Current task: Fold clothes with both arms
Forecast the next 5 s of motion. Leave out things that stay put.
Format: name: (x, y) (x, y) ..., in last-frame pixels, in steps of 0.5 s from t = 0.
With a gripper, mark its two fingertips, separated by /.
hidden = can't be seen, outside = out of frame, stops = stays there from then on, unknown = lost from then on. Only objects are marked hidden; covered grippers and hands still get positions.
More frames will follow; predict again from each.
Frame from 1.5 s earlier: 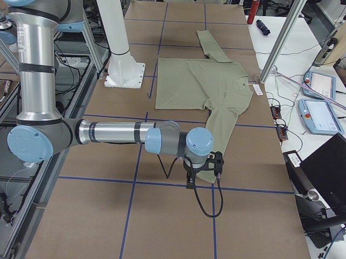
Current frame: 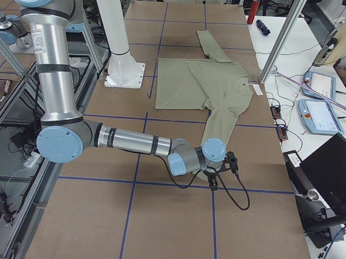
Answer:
olive green long-sleeve shirt: (207, 93) (207, 93) (207, 93) (207, 93) (207, 93) (207, 93) (207, 92) (207, 91) (206, 88) (205, 85) (204, 83)
robot's right gripper: (207, 169)/(212, 187) (205, 167)/(209, 183) (201, 167)/(206, 183) (199, 167)/(203, 182) (198, 169)/(202, 184) (200, 171)/(202, 179) (203, 173)/(204, 174) (213, 158)/(213, 159) (223, 113)/(223, 113) (222, 68)/(223, 69) (214, 60)/(214, 61)

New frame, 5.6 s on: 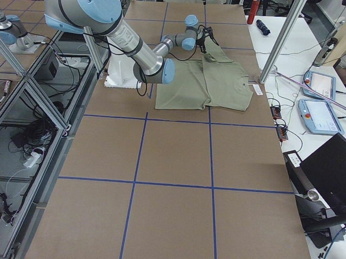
robot's left gripper: (209, 1)/(205, 6) (209, 1)/(205, 6) (209, 8)/(206, 12) (206, 19)/(206, 24) (203, 25)/(205, 31) (202, 29)/(204, 34) (202, 30)/(203, 36) stops
robot's right gripper: (205, 51)/(206, 53) (201, 48)/(203, 56) (209, 54)/(210, 62) (216, 79)/(217, 89) (221, 101)/(223, 114) (217, 111)/(220, 124) stops

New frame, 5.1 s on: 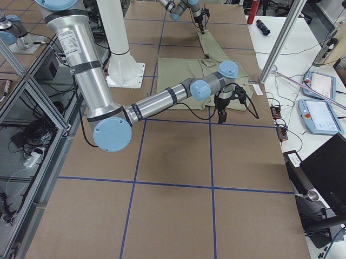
robot's left gripper: (202, 32)/(203, 35) (203, 33)/(204, 34) (208, 32)/(208, 32) (220, 34)/(220, 34) (226, 39)/(226, 40) (216, 64)/(216, 64) (213, 78)/(213, 79) (203, 88)/(203, 88) (198, 87)/(201, 89) (203, 76)/(206, 79) (199, 62)/(199, 67)
robot's right gripper: (217, 110)/(220, 123) (217, 110)/(220, 123) (216, 112)/(219, 126) (211, 127)/(212, 141) (205, 135)/(205, 149) (203, 136)/(203, 150) (203, 137)/(202, 151) (203, 137)/(203, 151) (204, 136)/(203, 150) (204, 127)/(203, 141) (187, 114)/(185, 127)

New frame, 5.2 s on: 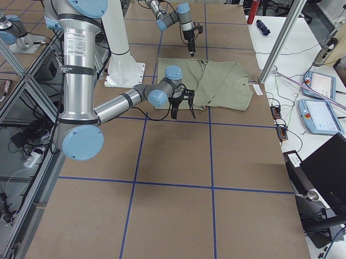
robot's left gripper: (195, 54)/(194, 58) (191, 47)/(189, 51) (191, 46)/(189, 50) (191, 46)/(189, 50) (191, 46)/(189, 50) (191, 46)/(189, 50) (191, 46)/(189, 50) (188, 48)/(186, 52) (174, 53)/(174, 57) (163, 54)/(164, 60) (162, 56)/(164, 62)
robot's right gripper: (178, 107)/(176, 119) (165, 100)/(164, 111) (161, 101)/(160, 111) (160, 103)/(159, 112) (159, 104)/(159, 111) (159, 105)/(158, 109) (159, 106)/(159, 107) (161, 101)/(161, 101) (163, 96)/(163, 96) stops

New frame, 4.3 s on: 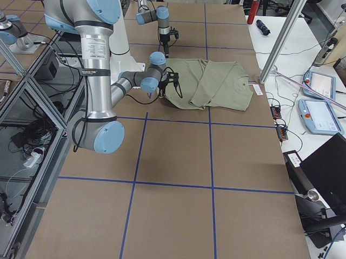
olive green long-sleeve shirt: (204, 84) (204, 84) (204, 84) (204, 84) (204, 84) (204, 83) (204, 83) (202, 83) (197, 83) (191, 83) (194, 83)
robot's left gripper: (166, 53)/(167, 58) (162, 55)/(164, 61) (162, 56)/(164, 62) (161, 58)/(162, 63) (160, 59)/(161, 63) (160, 61)/(160, 61) (160, 56)/(160, 57) (152, 50)/(152, 50) (143, 42)/(143, 42) (153, 43)/(153, 43) (177, 43)/(177, 44)
robot's right gripper: (164, 96)/(164, 96) (165, 95)/(165, 95) (165, 95)/(165, 95) (165, 95)/(165, 95) (166, 95)/(166, 95) (166, 95)/(166, 95) (163, 95)/(163, 95) (147, 88)/(147, 88) (135, 80)/(135, 81) (154, 85)/(154, 86) (180, 86)/(180, 87)

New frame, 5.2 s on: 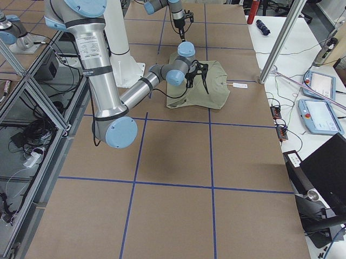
olive green long-sleeve shirt: (196, 83) (200, 82) (203, 82) stops
robot's left gripper: (184, 43)/(184, 43) (195, 44)/(195, 44) (209, 48)/(209, 48) (215, 51)/(215, 51) (216, 53)/(216, 53) (217, 55)/(217, 55) (217, 53)/(218, 57) (216, 49)/(218, 55) (214, 46)/(216, 52) stops
robot's right gripper: (191, 86)/(191, 86) (212, 88)/(212, 88) (218, 91)/(218, 92) (217, 97)/(217, 97) (218, 98)/(218, 98) (219, 97)/(219, 98) (220, 96)/(219, 99) (211, 91)/(209, 101) (192, 97)/(189, 107) (184, 100)/(181, 111) (182, 102)/(180, 111)

